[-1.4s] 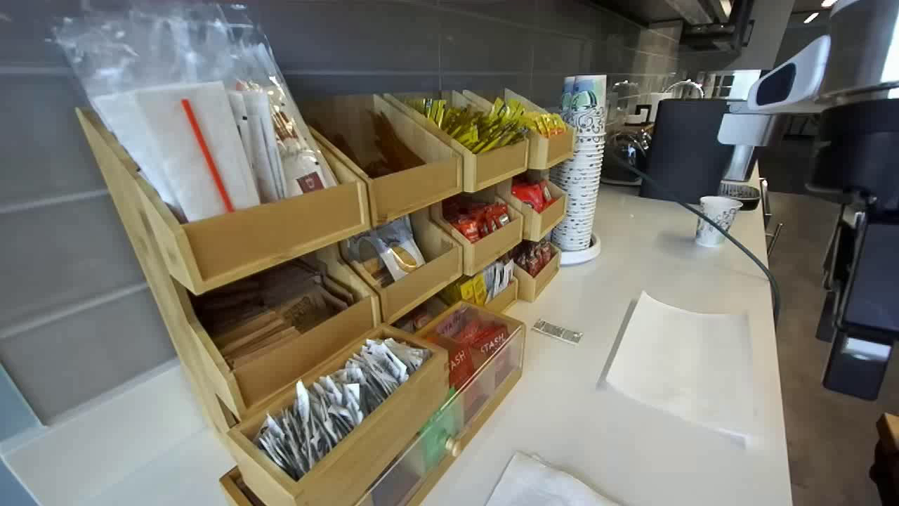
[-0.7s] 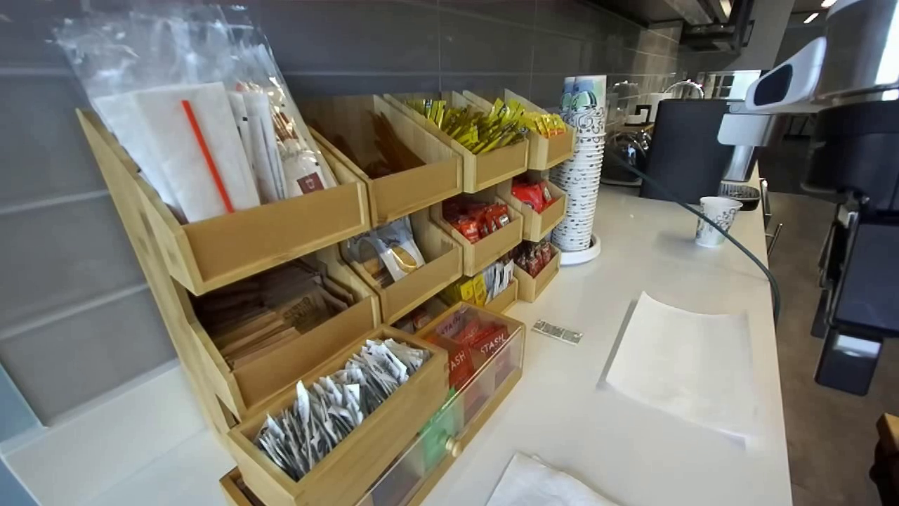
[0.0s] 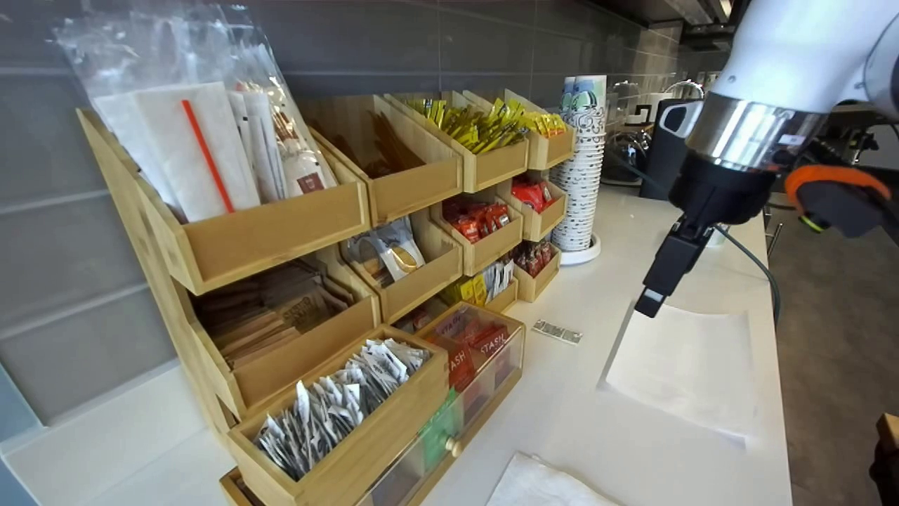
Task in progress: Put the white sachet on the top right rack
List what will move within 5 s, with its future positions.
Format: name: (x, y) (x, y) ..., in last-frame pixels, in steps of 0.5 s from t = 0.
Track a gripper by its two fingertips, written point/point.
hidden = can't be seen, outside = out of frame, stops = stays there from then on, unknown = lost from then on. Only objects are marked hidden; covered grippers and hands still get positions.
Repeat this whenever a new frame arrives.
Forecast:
white sachet: (558, 332) (558, 332) (558, 332) (558, 332) (558, 332) (558, 332) (559, 331) (561, 326) (563, 299) (584, 264) (601, 240)
gripper: (664, 280)/(644, 311) (634, 292)/(611, 319) (619, 281)/(592, 301) (594, 298)/(566, 315) (571, 305)/(545, 323) (558, 313)/(537, 329) (547, 317)/(535, 325) (540, 318)/(540, 319) (537, 297)/(536, 298) (560, 256)/(560, 256) (584, 232)/(584, 232)

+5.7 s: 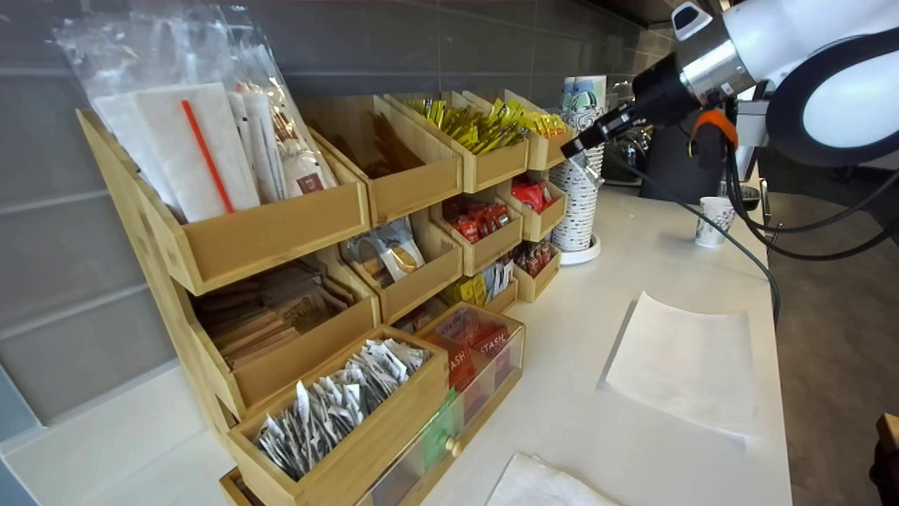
white sachet: (586, 169) (579, 112) (567, 101) (553, 104) (539, 112) (536, 118) stops
gripper: (565, 151)/(565, 151) (564, 87)/(564, 87) (556, 72)/(556, 72) (543, 79)/(543, 79) (524, 89)/(524, 89) (526, 93)/(522, 94) (535, 92)/(518, 99) (549, 101)/(525, 112) (557, 93)/(533, 104) (581, 99)/(558, 109) (628, 88)/(610, 91)

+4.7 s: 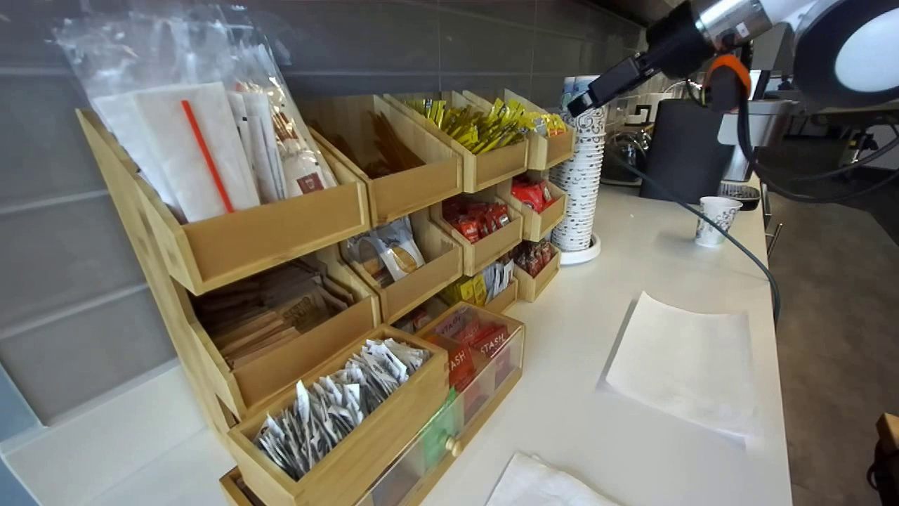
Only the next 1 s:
gripper: (593, 103)/(572, 112) (644, 80)/(630, 80) (677, 77)/(674, 68)

